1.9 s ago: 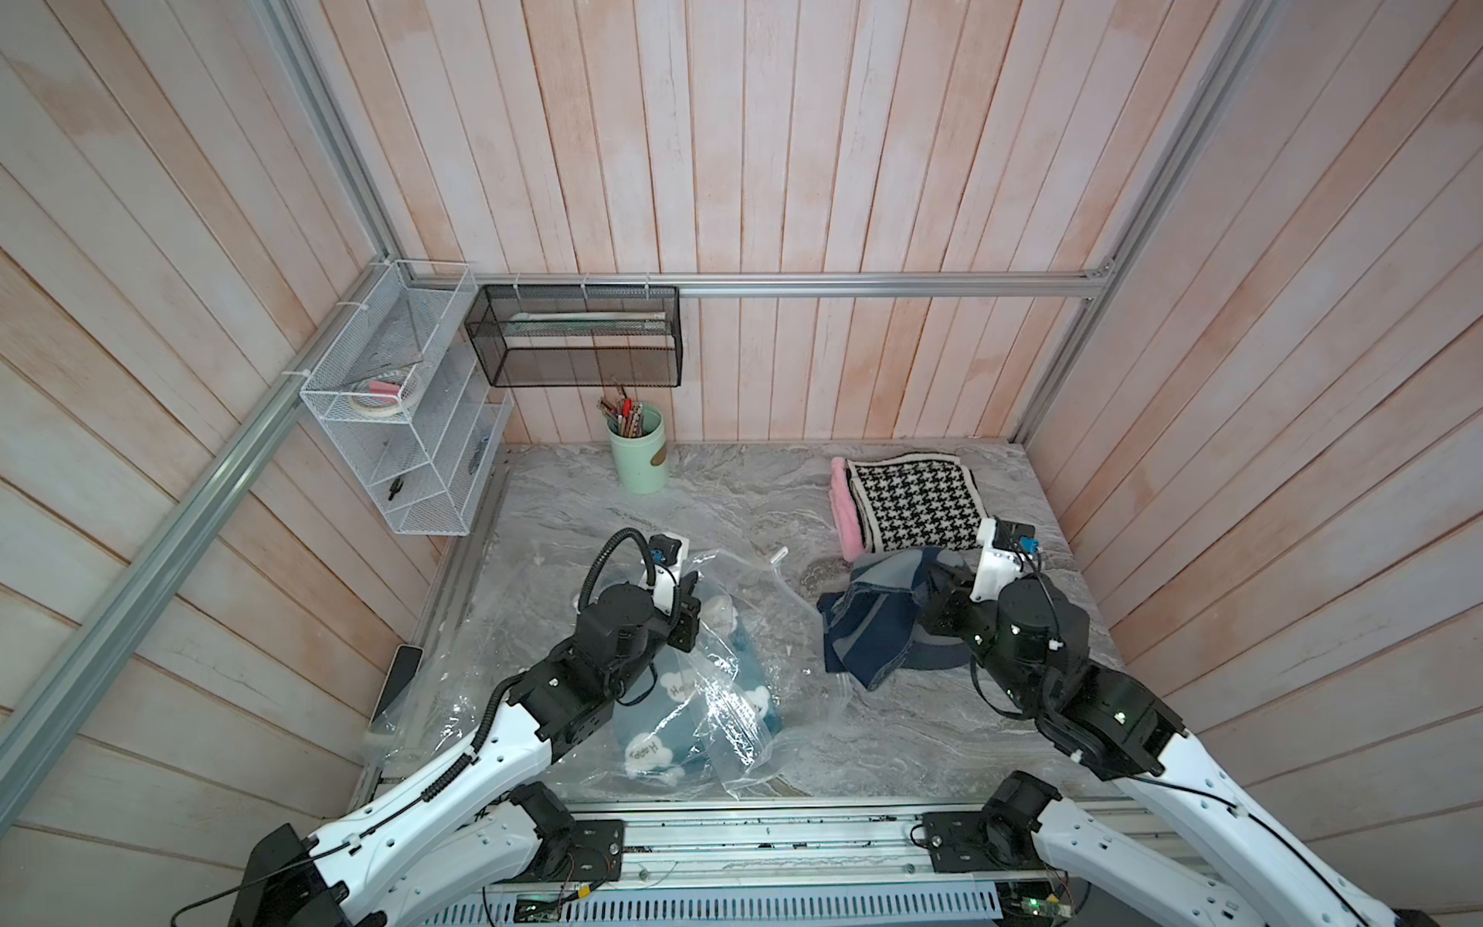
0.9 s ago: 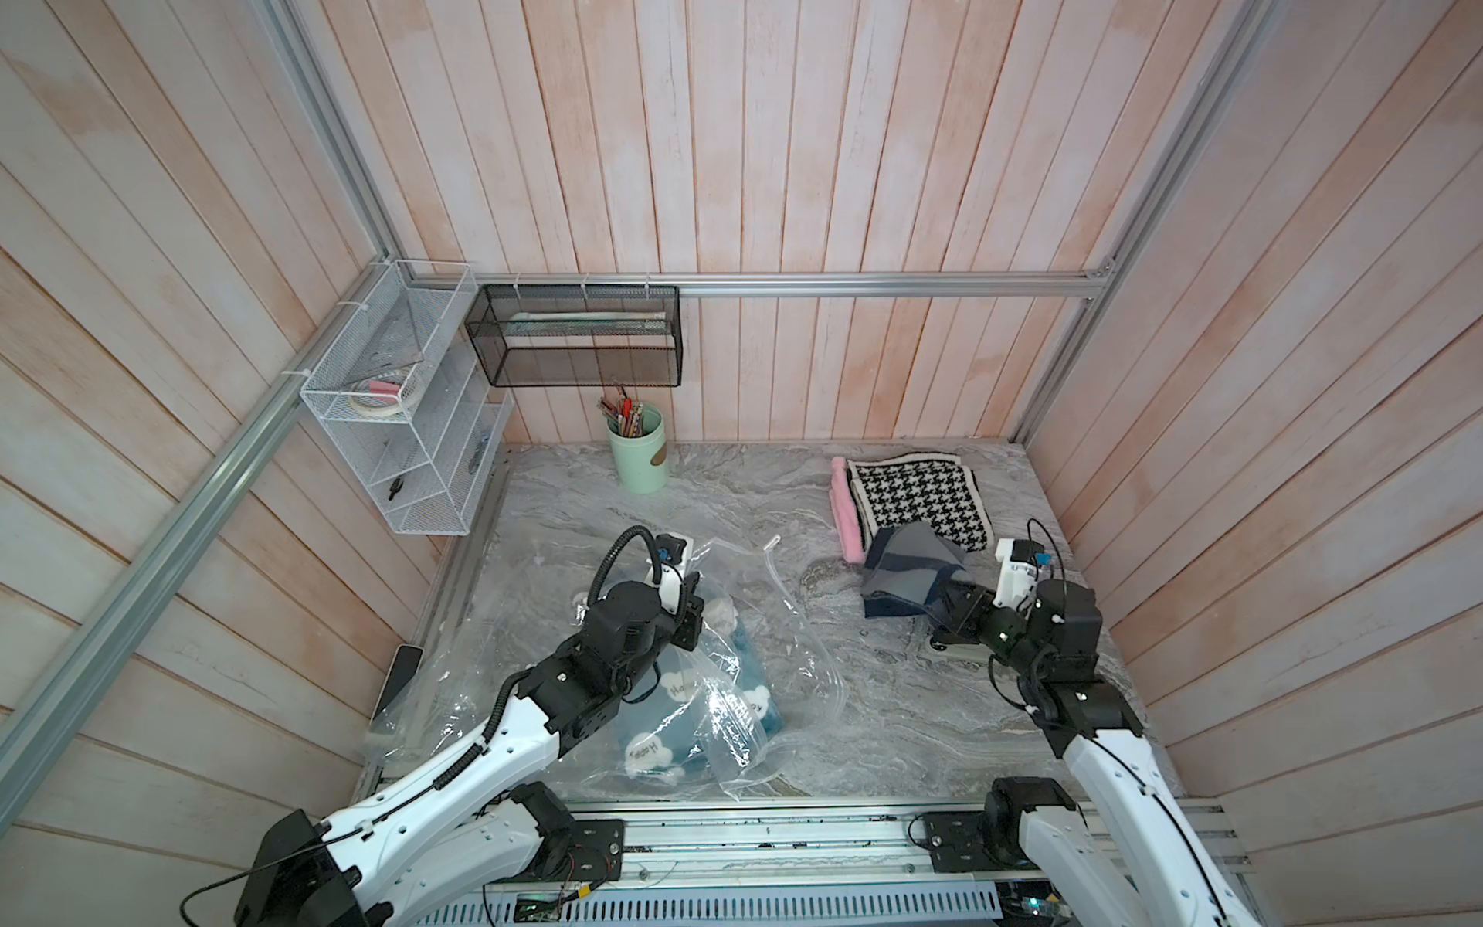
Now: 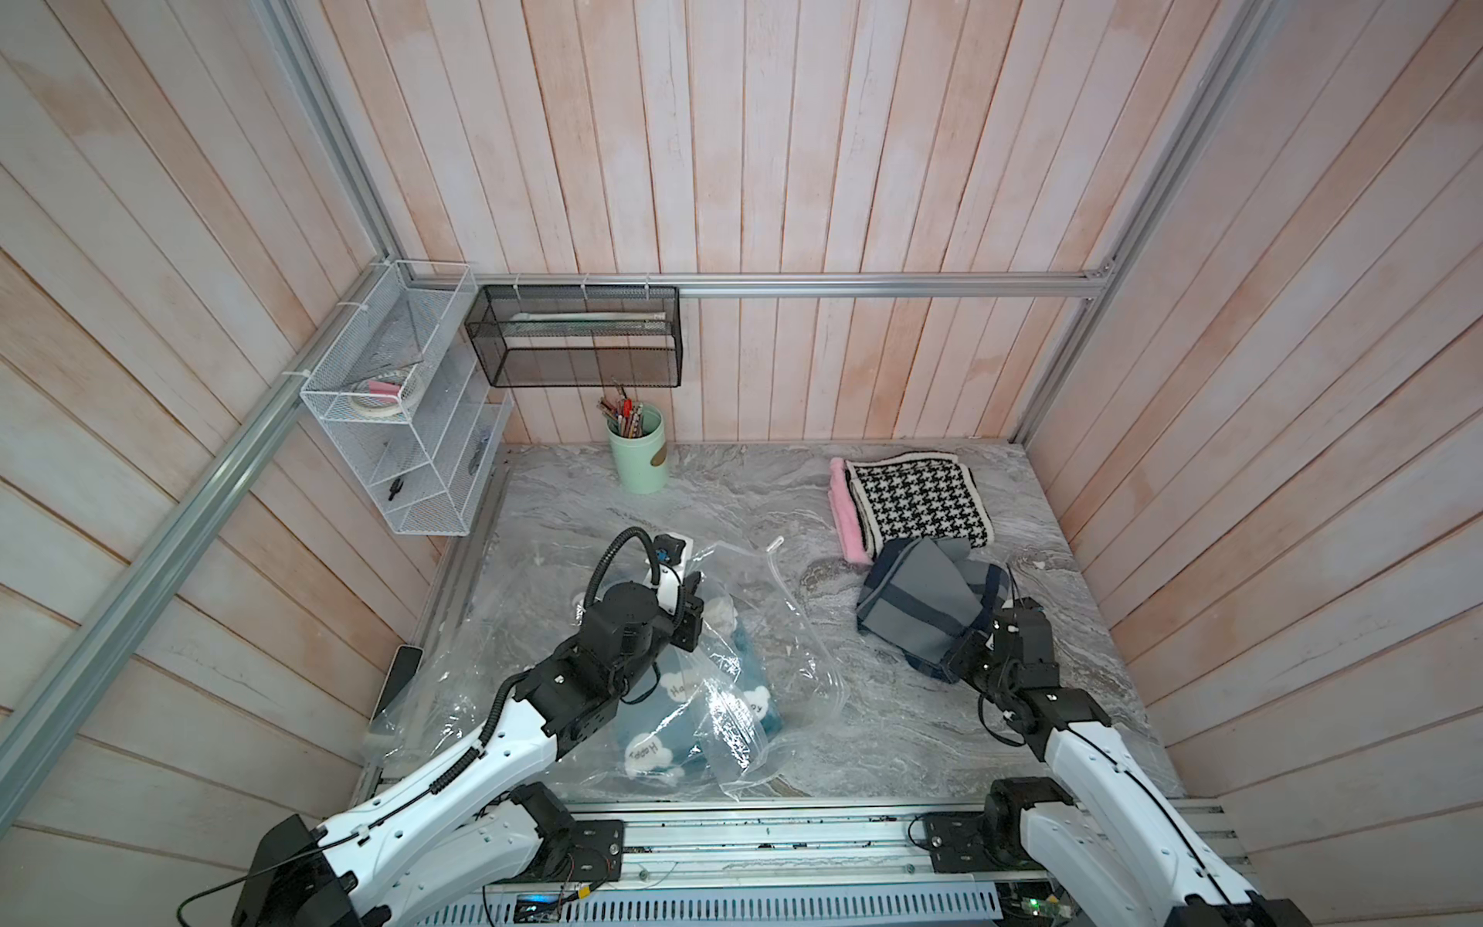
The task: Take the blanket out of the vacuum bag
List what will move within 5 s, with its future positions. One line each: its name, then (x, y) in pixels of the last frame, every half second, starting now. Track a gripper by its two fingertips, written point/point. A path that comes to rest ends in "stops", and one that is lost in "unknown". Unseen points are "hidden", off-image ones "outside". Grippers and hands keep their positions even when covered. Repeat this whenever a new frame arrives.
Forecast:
navy and grey plaid blanket: (929, 607) (931, 612) (931, 612) (931, 612) (931, 612) (931, 612) (932, 612) (931, 614) (913, 611) (897, 619) (890, 626)
teal blanket with white clouds: (688, 698) (688, 698) (688, 698) (688, 697) (686, 693) (671, 678) (656, 674) stops
clear plastic vacuum bag: (626, 667) (626, 667) (626, 667) (625, 667) (621, 664) (601, 658) (586, 656) stops
robot's left gripper: (697, 576)/(698, 576) (697, 576)/(698, 576) (698, 577)/(698, 577) (694, 579)/(695, 579) (680, 576)/(681, 576) (630, 580)/(630, 580) (607, 584)/(608, 584) stops
robot's right gripper: (959, 648)/(961, 650) (954, 614)/(1002, 652) (893, 598)/(956, 596) (879, 595)/(932, 563) (876, 640)/(915, 597) (898, 675)/(925, 626) (913, 668)/(933, 632) (917, 643)/(919, 642) (891, 603)/(893, 602) (868, 641)/(870, 640) (847, 656)/(870, 638)

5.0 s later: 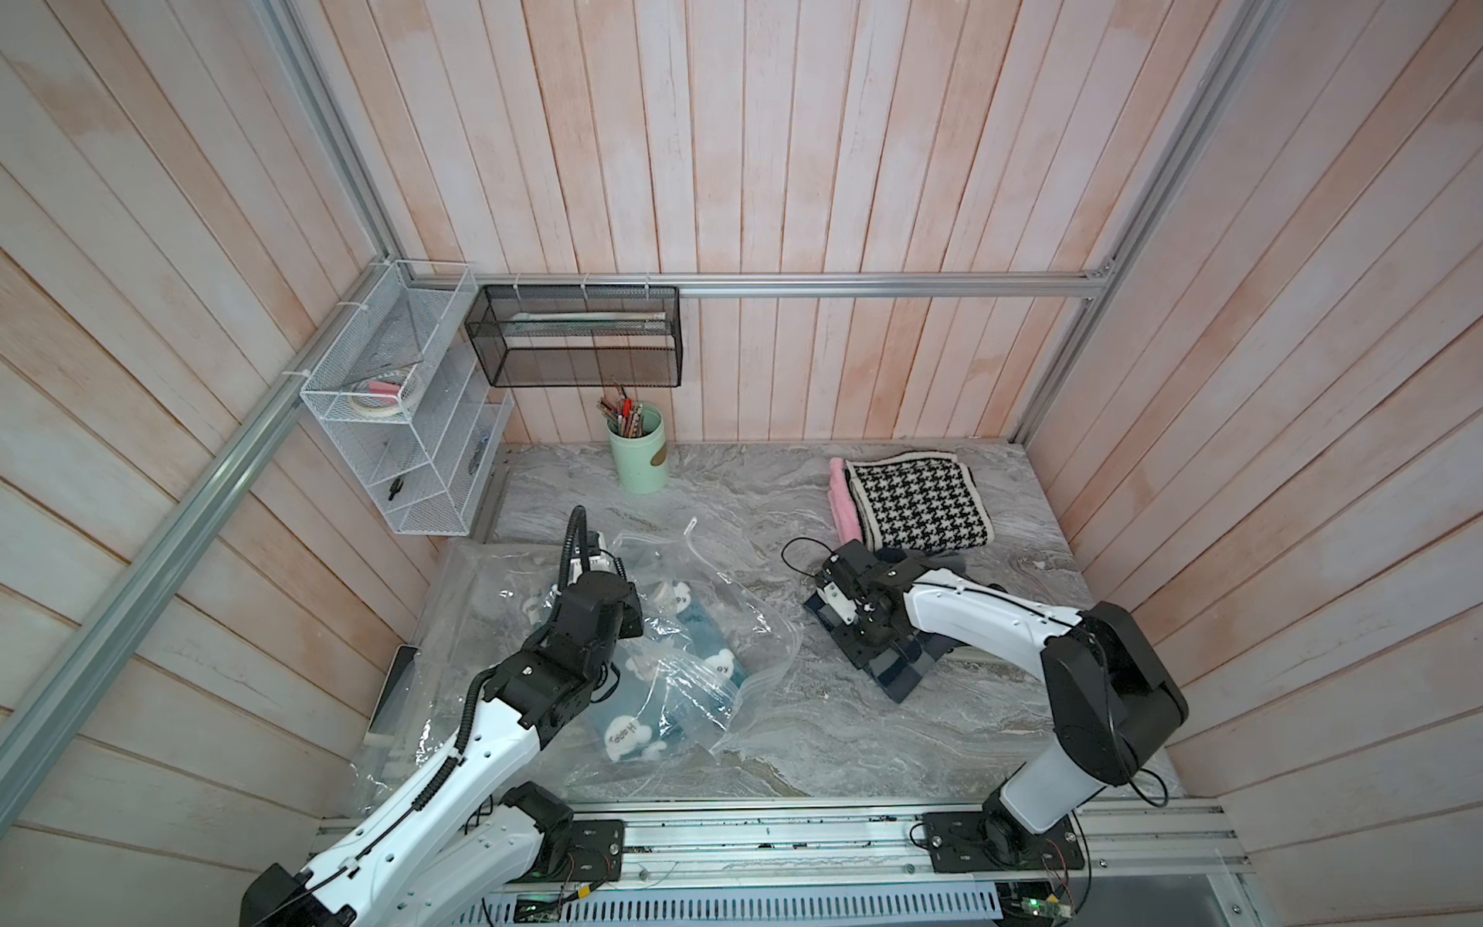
navy and grey plaid blanket: (890, 626) (894, 623) (893, 620) (909, 577) (959, 528) (1046, 538) (1057, 538) (1031, 506) (1001, 484) (961, 480) (923, 483)
robot's left gripper: (613, 582)/(614, 582) (614, 581)/(615, 581) (613, 580)/(614, 580) (612, 579)/(614, 579) (615, 578)/(616, 578) (616, 579)/(617, 579) (620, 580)/(621, 580) (625, 568)/(626, 568) stops
robot's right gripper: (847, 656)/(870, 638) (833, 641)/(856, 621) (838, 624)/(840, 623) (871, 539)/(873, 539) (976, 500)/(977, 501) (1079, 494)/(1080, 496) (1084, 500)/(1085, 502) (1067, 466)/(1069, 467) (1014, 443)/(1017, 445) (956, 438)/(958, 439) (899, 440)/(901, 440)

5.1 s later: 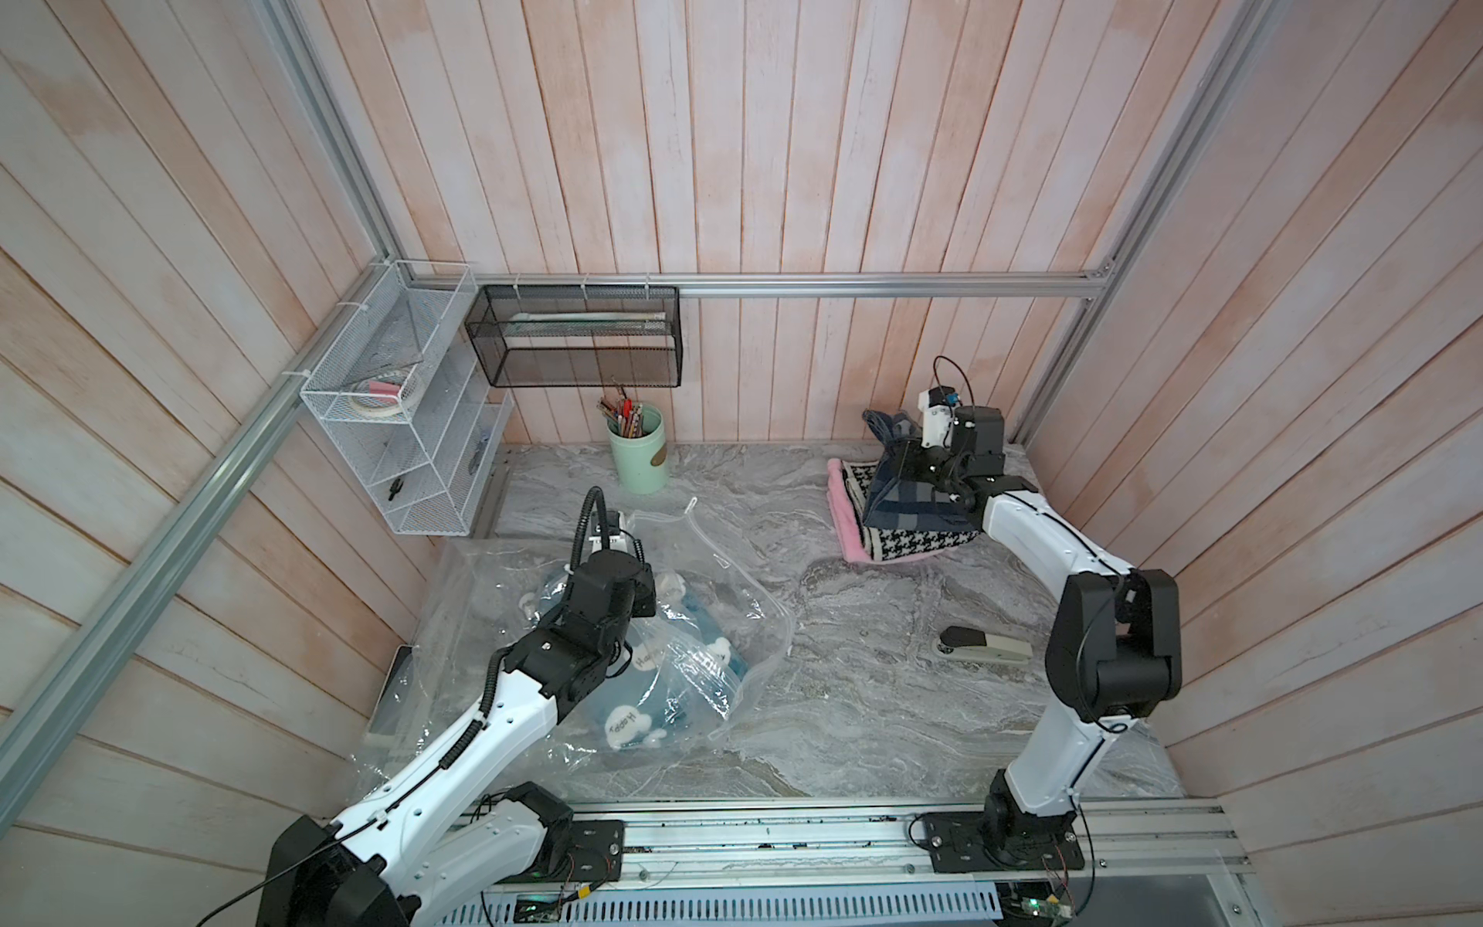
teal blanket with white clouds: (653, 660) (653, 660) (656, 656) (656, 664) (656, 675) (654, 682) (652, 687) (638, 694) (618, 701) (626, 704) (645, 705)
clear plastic vacuum bag: (586, 644) (586, 644) (589, 642) (590, 645) (593, 648) (586, 654) (575, 660) (567, 662) (558, 663) (558, 663) (572, 663)
robot's left gripper: (628, 560)/(629, 560) (628, 560)/(629, 560) (634, 559)/(635, 559) (648, 556)/(649, 556) (692, 552)/(693, 553) (690, 573)/(690, 573) (686, 577)/(687, 577) (684, 580)/(685, 580) (678, 577)/(679, 577) (672, 582)/(673, 582) (665, 590)/(666, 590)
robot's right gripper: (887, 445)/(889, 445) (846, 466)/(852, 467) (895, 437)/(923, 440) (869, 492)/(894, 497) (896, 475)/(925, 475) (787, 648)/(807, 638) (716, 647)/(739, 640) (703, 694)/(724, 687) (680, 716)/(681, 716) (671, 683)/(672, 682) (686, 661)/(687, 660)

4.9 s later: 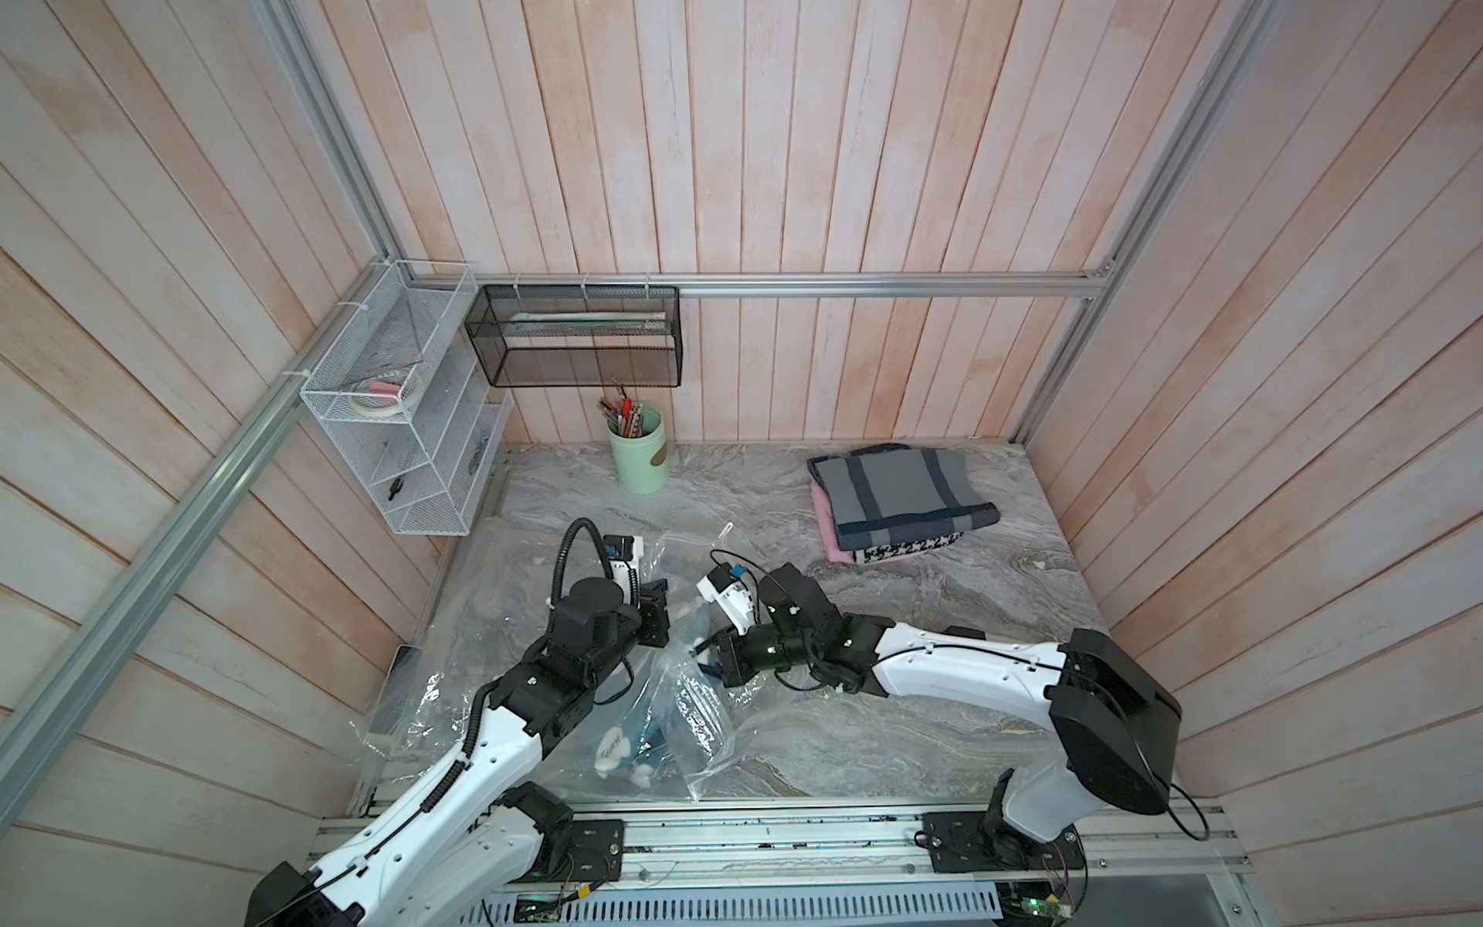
teal blanket with white clouds: (642, 705) (659, 702) (678, 691) (701, 674) (747, 638) (757, 611) (767, 590) (769, 570) (777, 543) (797, 572) (808, 622)
clear plastic vacuum bag: (570, 663) (582, 663) (593, 663) (608, 662) (646, 654) (652, 650) (651, 649) (645, 650) (632, 650) (615, 659) (592, 672)
robot's left gripper: (665, 584)/(666, 585) (667, 590)/(668, 590) (663, 564)/(664, 564) (668, 584)/(669, 584) (665, 597)/(666, 597) (681, 594)/(682, 594) (704, 621)/(705, 621) (704, 635)/(705, 635) (666, 635)/(667, 635) (629, 643)/(630, 643) (579, 636)/(579, 636)
robot's right gripper: (684, 661)/(686, 661) (693, 655)/(694, 654) (722, 666)/(723, 665) (721, 616)/(722, 615) (766, 582)/(768, 582) (755, 555)/(756, 555) (755, 522)/(756, 522) (759, 496)/(760, 496) (797, 471)/(797, 471) (873, 477)/(874, 477) (876, 600)/(877, 600)

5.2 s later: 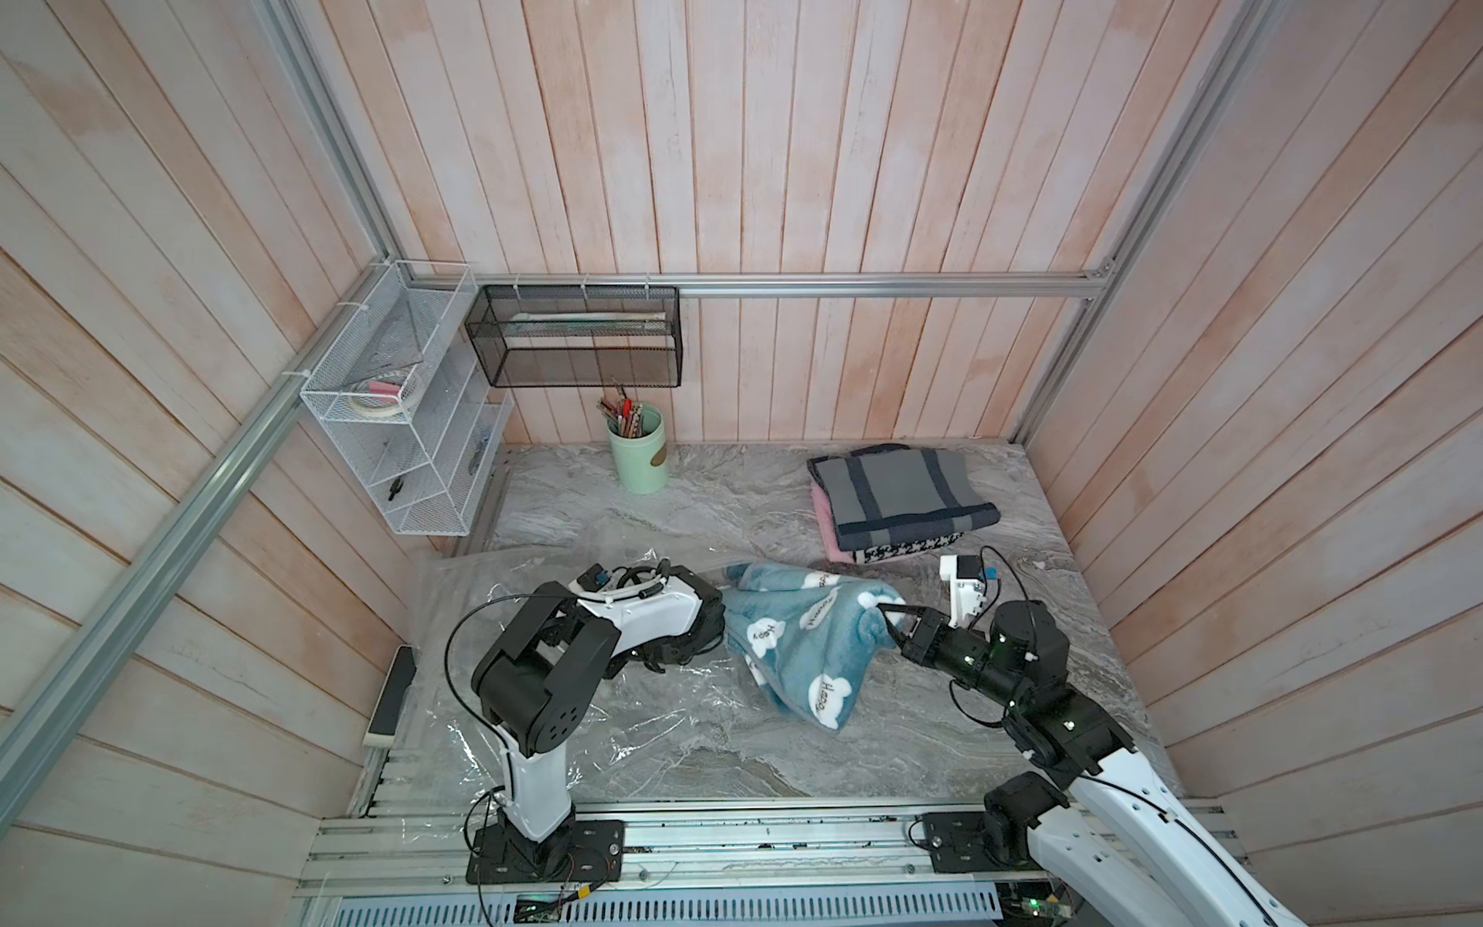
robot's left gripper: (573, 637)/(574, 636) (591, 614)/(592, 613) stops
robot's right gripper: (877, 607)/(878, 607) (878, 618)/(879, 619) (891, 578)/(920, 590) (824, 678)/(851, 684) (824, 709)/(855, 721) (839, 711)/(867, 722) (845, 709)/(847, 709) (825, 703)/(826, 703) (812, 716)/(844, 726) (861, 698)/(891, 722) (877, 683)/(890, 718)

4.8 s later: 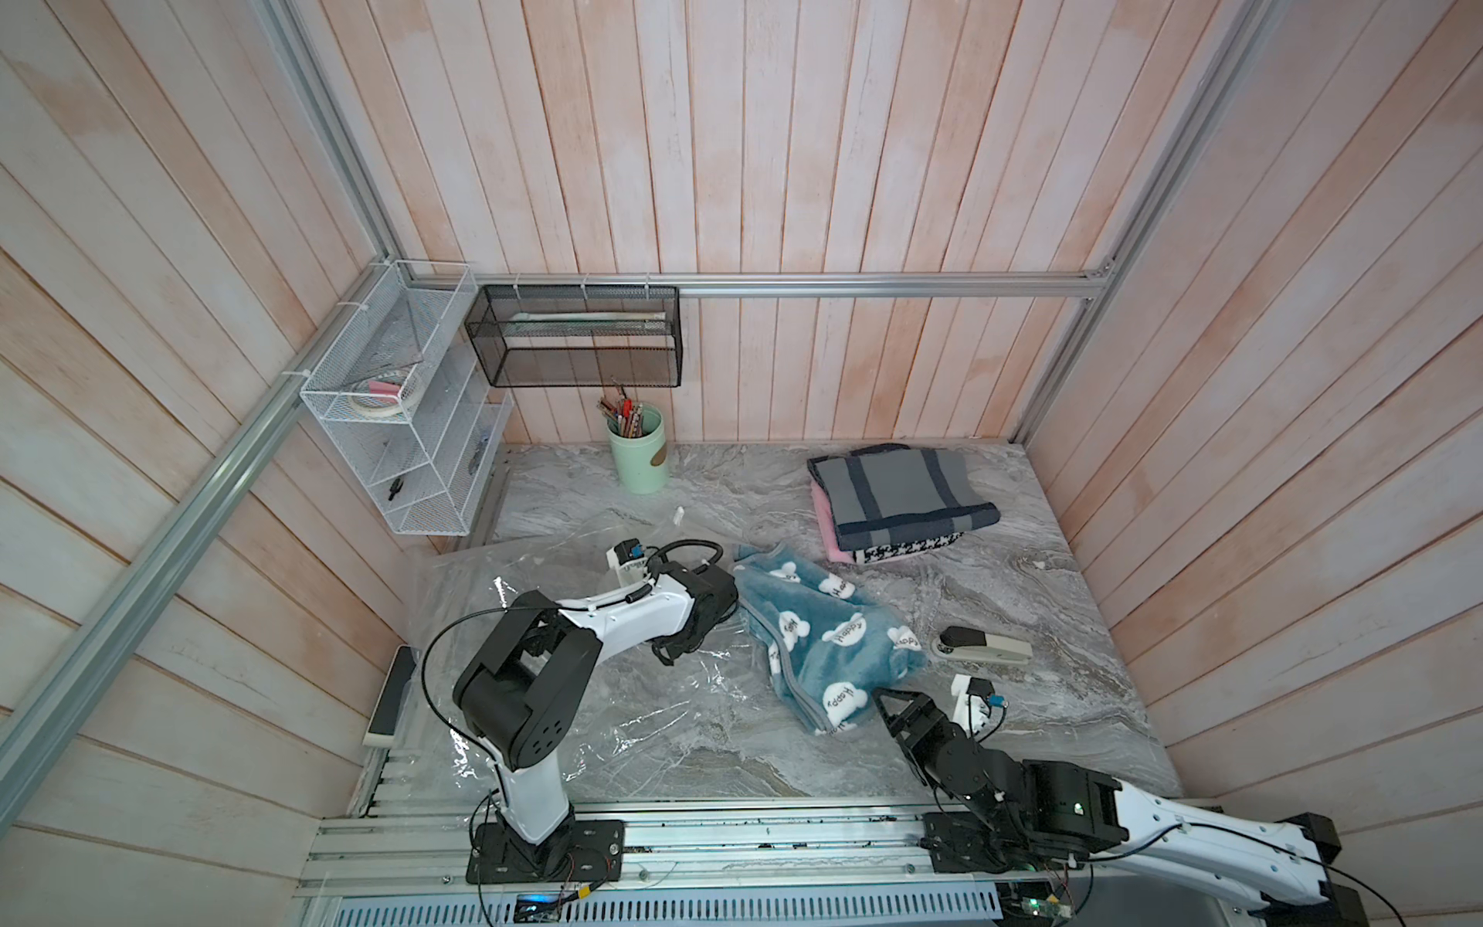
teal blanket with white clouds: (820, 637) (820, 637) (820, 637) (813, 636) (817, 615) (847, 583) (931, 545) (1012, 518) (1084, 512) (1057, 514) (1033, 506)
robot's right gripper: (876, 691)/(895, 724) (880, 692)/(918, 732) (860, 667)/(891, 707) (846, 671)/(858, 687) (859, 642)/(860, 643) (904, 565)/(906, 566) (970, 498)/(971, 500) (1067, 461)/(1069, 463) (1144, 454)/(1146, 456) (1087, 458)/(1090, 459) (1040, 437)/(1042, 438)

